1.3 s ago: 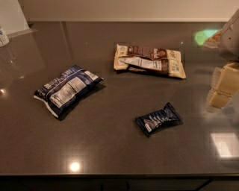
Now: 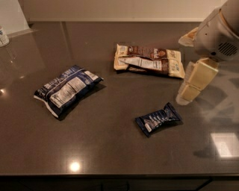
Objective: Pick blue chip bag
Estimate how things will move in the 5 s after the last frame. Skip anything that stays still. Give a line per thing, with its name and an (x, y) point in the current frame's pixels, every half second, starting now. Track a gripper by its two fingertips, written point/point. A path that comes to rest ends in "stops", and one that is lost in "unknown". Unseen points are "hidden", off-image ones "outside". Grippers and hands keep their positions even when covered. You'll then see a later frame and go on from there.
blue chip bag: (66, 91) (66, 91) (66, 91) (66, 91) (66, 91) (66, 91) (66, 91) (66, 91) (64, 89) (63, 86) (69, 79)
robot gripper: (181, 103)/(179, 41) (153, 101)/(153, 44) (130, 100)/(131, 46) (113, 99)/(116, 49) (100, 97)/(104, 51) (92, 95)/(97, 52) (87, 95)/(92, 55) (82, 94)/(87, 58) (81, 87)/(83, 67) (83, 77)/(82, 72) (87, 68)/(85, 63)

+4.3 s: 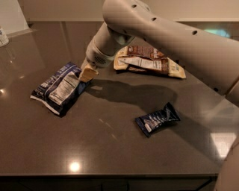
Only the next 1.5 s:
blue chip bag: (62, 88) (67, 81) (72, 75) (76, 70)
robot gripper: (81, 80)/(80, 75) (85, 71)/(84, 66) (90, 62)/(88, 58) (92, 56)/(90, 52)

